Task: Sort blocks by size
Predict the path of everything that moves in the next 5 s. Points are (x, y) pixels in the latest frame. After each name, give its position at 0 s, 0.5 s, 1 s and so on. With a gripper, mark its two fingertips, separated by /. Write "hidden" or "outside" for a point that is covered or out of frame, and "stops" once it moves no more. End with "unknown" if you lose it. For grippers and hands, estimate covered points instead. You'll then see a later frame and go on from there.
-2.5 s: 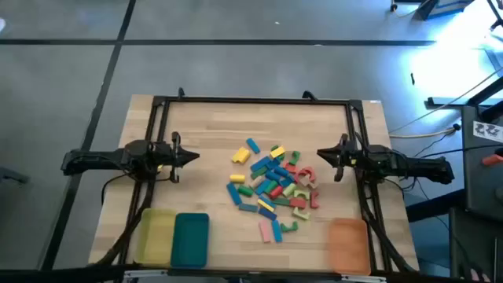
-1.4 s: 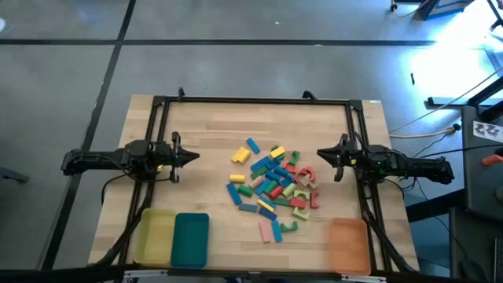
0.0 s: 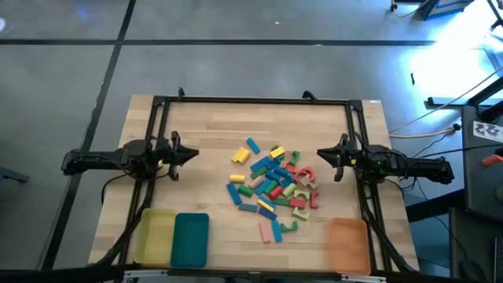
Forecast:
robot's left gripper: (199, 152)/(199, 153) (193, 138)/(193, 144) (210, 140)/(211, 146) (232, 156)/(233, 162) (238, 162)/(239, 168) (236, 165)/(237, 171) (237, 168)/(238, 177) (238, 174)/(239, 184) (238, 176)/(239, 182) (237, 175)/(237, 180) (216, 179)/(217, 185)
robot's right gripper: (317, 153)/(317, 151) (317, 152)/(317, 149) (318, 149)/(320, 141) stops

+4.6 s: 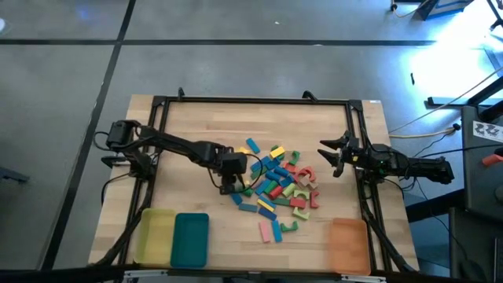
robot's left gripper: (235, 174)/(236, 179) (209, 183)/(210, 189) (171, 206)/(172, 213) (157, 223)/(159, 230) (154, 220)/(158, 226) (156, 219)/(160, 226) (157, 218)/(161, 227) (164, 219)/(168, 228) (209, 221)/(210, 229) (268, 180)/(269, 191) (289, 181)/(288, 190)

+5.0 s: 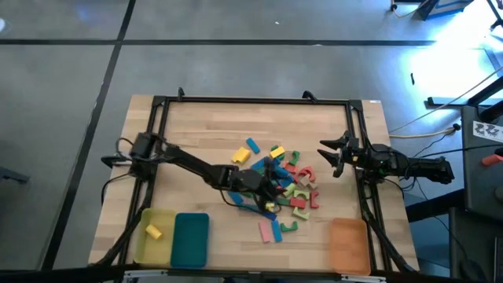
robot's left gripper: (289, 181)/(288, 190) (305, 185)/(304, 194) (309, 180)/(310, 189) (306, 173)/(310, 185) (305, 173)/(309, 185) (305, 174)/(310, 186) (304, 175)/(309, 186) (306, 174)/(310, 186) (305, 174)/(310, 185) stops

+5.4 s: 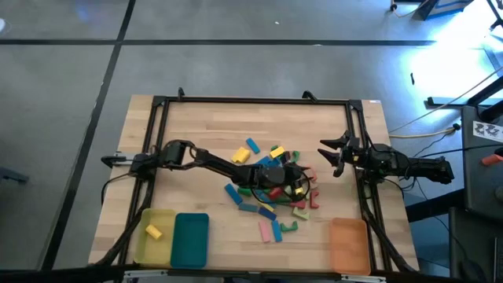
robot's left gripper: (311, 170)/(313, 176) (286, 167)/(287, 174) (240, 193)/(241, 200) (205, 221)/(207, 229) (193, 225)/(195, 232) (193, 224)/(195, 230) (193, 223)/(196, 231) (193, 221)/(195, 231) (207, 202)/(208, 213) (216, 173)/(217, 184) (217, 156)/(218, 164)
robot's right gripper: (318, 149)/(320, 142) (318, 149)/(320, 141) (318, 149)/(320, 142) (318, 149)/(320, 142) (318, 151)/(319, 143) (318, 151)/(320, 143) (318, 151)/(320, 143) (318, 150)/(319, 142) (308, 146)/(311, 138) (281, 147)/(285, 140) (263, 143)/(268, 137)

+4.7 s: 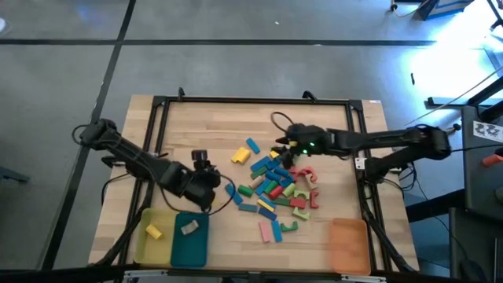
blue rectangular block: (253, 145) (253, 145) (253, 145) (253, 145) (253, 145) (254, 145) (255, 145) (259, 147) (265, 151) hidden (343, 230)
robot's left gripper: (216, 166)/(217, 176) (222, 152)/(222, 160) (234, 151)/(234, 157) (233, 153)/(233, 160) (235, 153)/(235, 159) (236, 155)/(236, 161) (236, 155)/(236, 161) (235, 155)/(236, 161) (235, 155)/(235, 161) (236, 155)/(237, 161) (243, 163)/(244, 169)
robot's right gripper: (271, 148)/(276, 141) (260, 144)/(265, 138) (255, 148)/(260, 142) (254, 148)/(259, 142) (253, 151)/(258, 145) (255, 151)/(259, 146) (257, 151)/(259, 147) (266, 152)/(268, 148) (279, 161)/(281, 156) (304, 195)/(306, 189) (346, 220)/(347, 213)

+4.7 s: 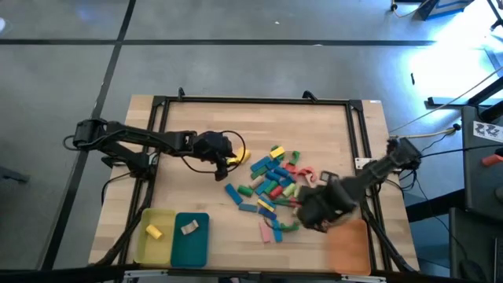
robot's left gripper: (237, 158)/(238, 164) (246, 165)/(246, 171) (247, 164)/(248, 170) (247, 164)/(247, 170) (247, 163)/(248, 169) (250, 160)/(252, 166) (246, 155)/(248, 161) (245, 150)/(249, 157) (243, 153)/(246, 162) (245, 153)/(248, 161) (242, 159)/(244, 165)
robot's right gripper: (319, 205)/(320, 199) (353, 236)/(353, 229) (356, 243)/(356, 236) (350, 244)/(350, 237) (350, 245)/(350, 235) (346, 224)/(346, 214) (335, 197)/(336, 185) (333, 177)/(335, 166) (324, 167)/(327, 156) (307, 172)/(308, 162) (298, 166)/(300, 157)

